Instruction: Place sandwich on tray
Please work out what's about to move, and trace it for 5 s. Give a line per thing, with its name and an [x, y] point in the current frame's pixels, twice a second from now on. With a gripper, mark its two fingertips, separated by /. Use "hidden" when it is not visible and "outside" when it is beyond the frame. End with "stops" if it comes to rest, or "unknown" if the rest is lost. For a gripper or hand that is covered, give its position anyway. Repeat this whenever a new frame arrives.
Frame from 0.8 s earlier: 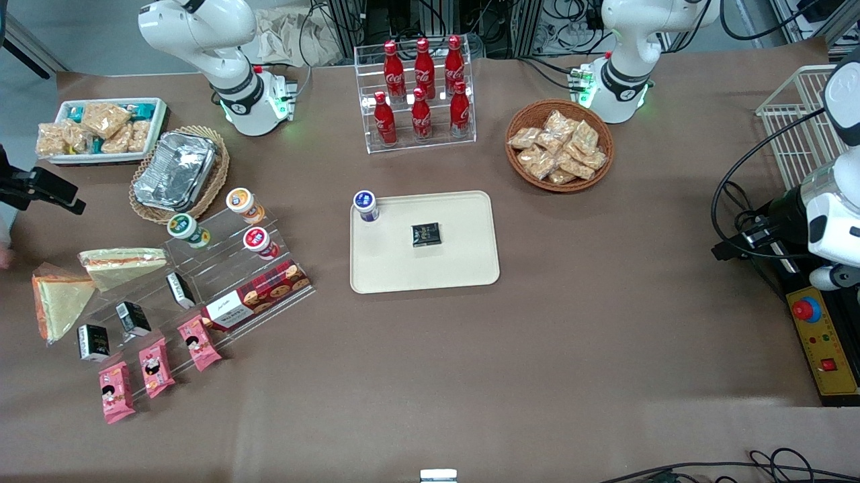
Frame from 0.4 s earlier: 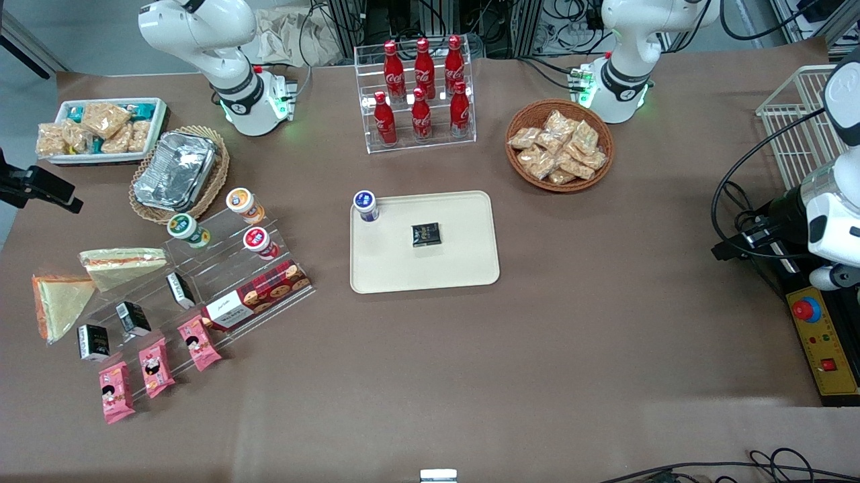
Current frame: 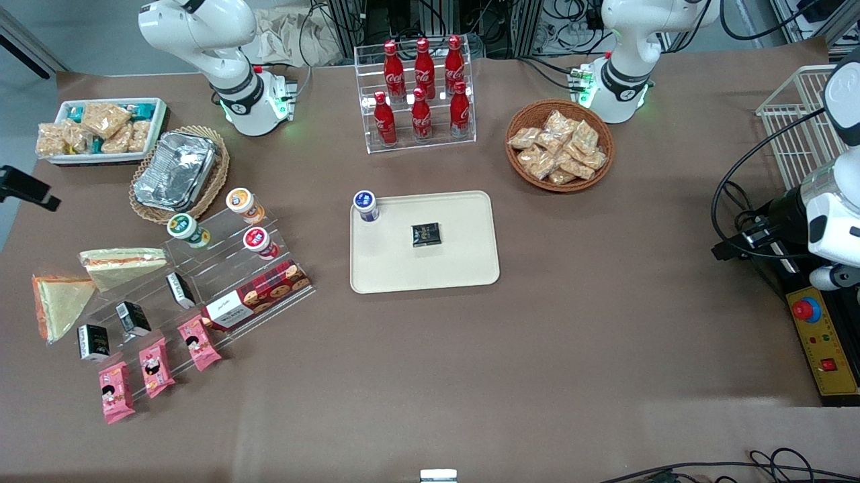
wrapped triangular sandwich: [59, 305] [59, 305] [59, 305] [59, 305] [59, 305] [60, 304] [61, 304] [57, 303] [20, 296] [128, 296] [261, 278]
gripper: [9, 198]/[57, 206] outside outside outside/[23, 294] [15, 290]/[46, 299] [36, 297]/[66, 305] [54, 302]/[71, 307] [58, 303]/[66, 305] [14, 298]/[24, 297] [92, 294]/[103, 290] [254, 268]/[262, 260]

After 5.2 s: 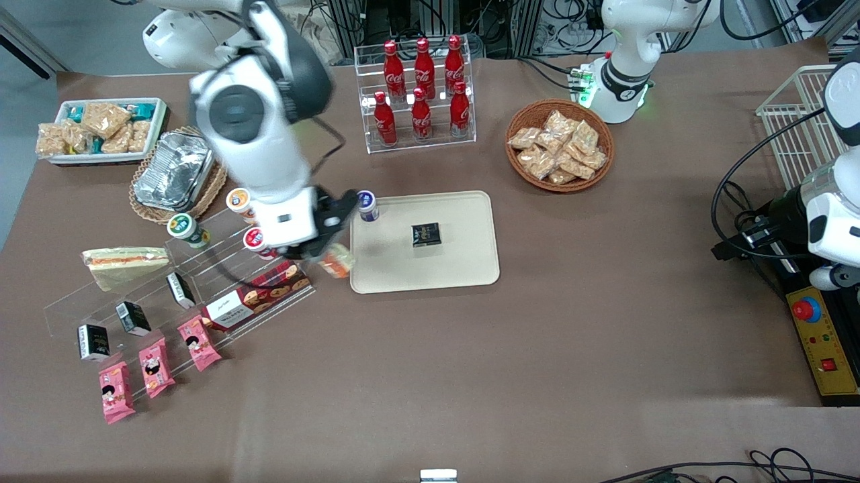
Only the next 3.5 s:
wrapped triangular sandwich: [332, 260] [389, 251] [413, 263] [422, 268] stops
gripper: [316, 250]/[322, 242] [387, 255]/[388, 248] [414, 265]/[414, 258] [423, 275]/[423, 266] [420, 278]/[423, 252] [369, 270]/[388, 236] [218, 287]/[263, 259] [77, 278]/[133, 263]

